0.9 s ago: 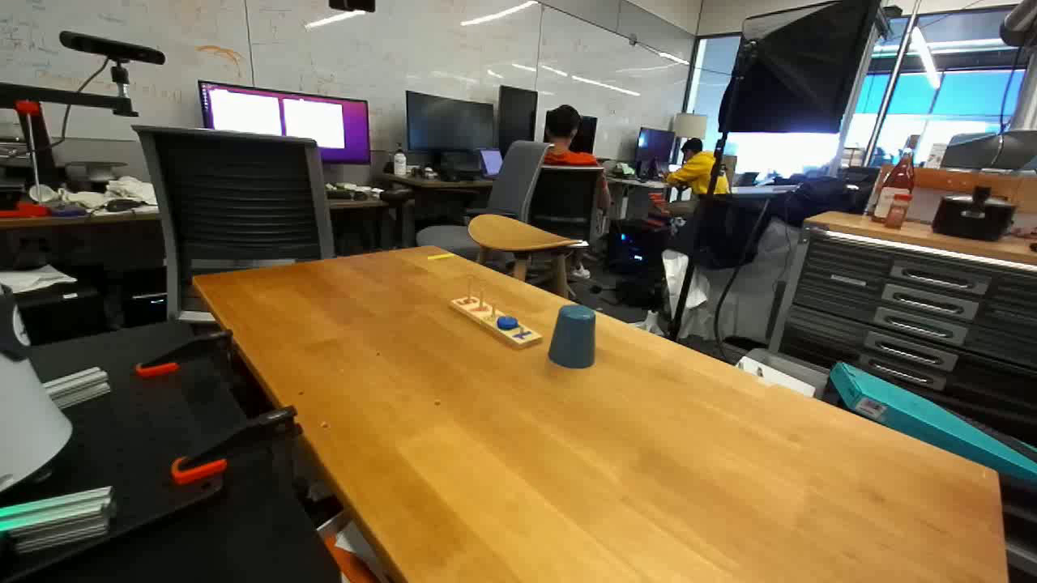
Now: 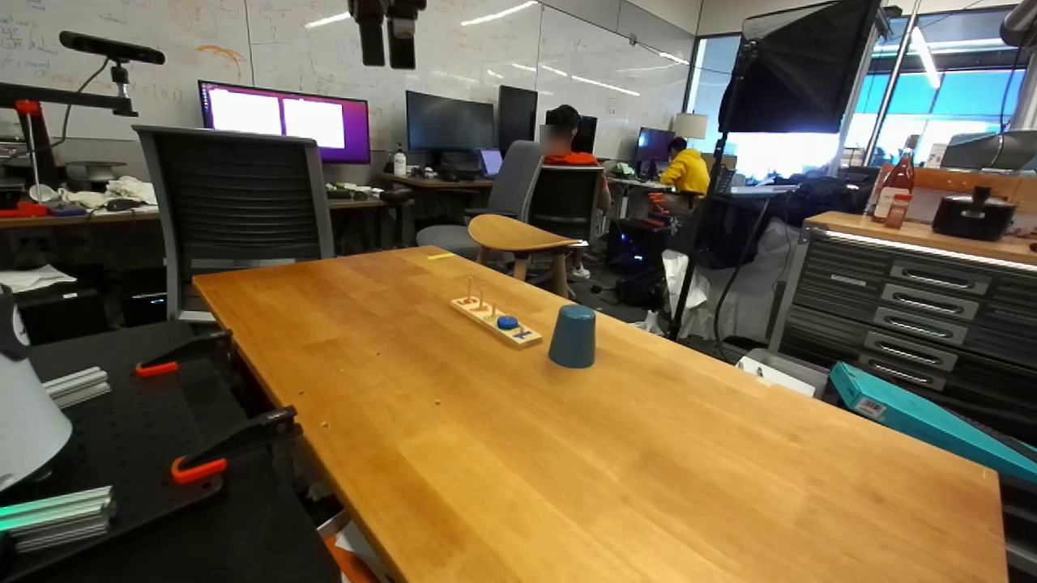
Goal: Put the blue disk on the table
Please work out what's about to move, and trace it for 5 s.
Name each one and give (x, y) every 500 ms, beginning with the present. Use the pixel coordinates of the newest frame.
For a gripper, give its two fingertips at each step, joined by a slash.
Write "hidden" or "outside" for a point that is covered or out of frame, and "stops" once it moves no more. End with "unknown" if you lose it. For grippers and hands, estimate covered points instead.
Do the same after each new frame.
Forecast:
gripper: (403, 69)/(376, 68) (459, 205)/(430, 194) (493, 277)/(468, 260) (499, 299)/(477, 282) (512, 304)/(491, 288) (522, 323)/(502, 306) (519, 331)/(500, 314) (518, 332)/(499, 315) (520, 332)/(505, 318) (523, 331)/(517, 325) (531, 336)/(517, 321)

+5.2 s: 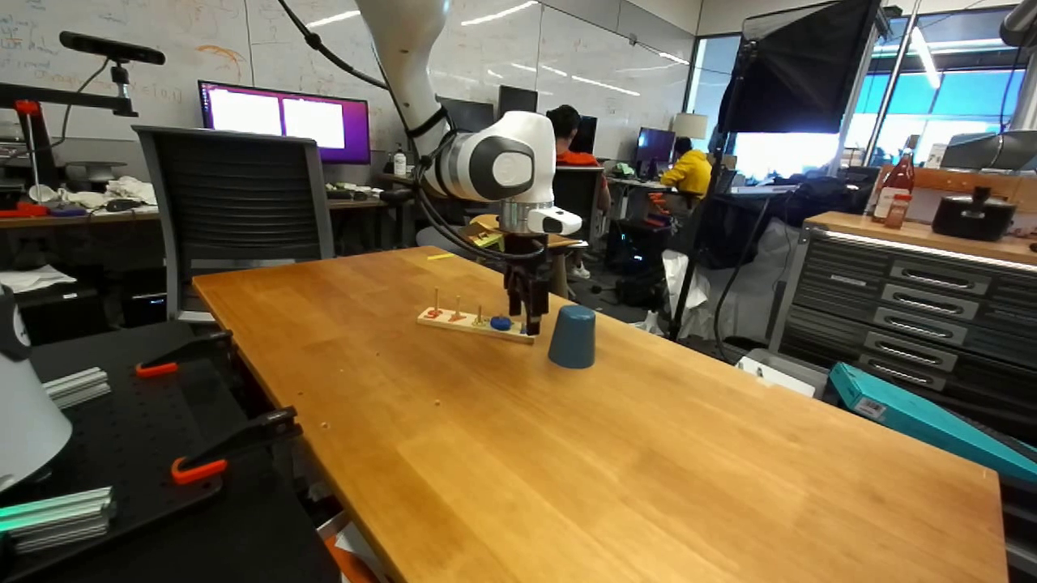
blue disk: (501, 322) (500, 322) (498, 322) (494, 322) (491, 322) (491, 314) (496, 297) (516, 289) (529, 316) (527, 340) (522, 354)
gripper: (533, 334)/(516, 316) (527, 336)/(513, 318) (512, 339)/(503, 321) (501, 335)/(495, 318) (496, 333)/(494, 320) (496, 330)/(496, 321) (499, 313)/(498, 305) (524, 289)/(523, 281) (540, 325)/(540, 316) (532, 353)/(531, 343) (534, 322)/(526, 304)

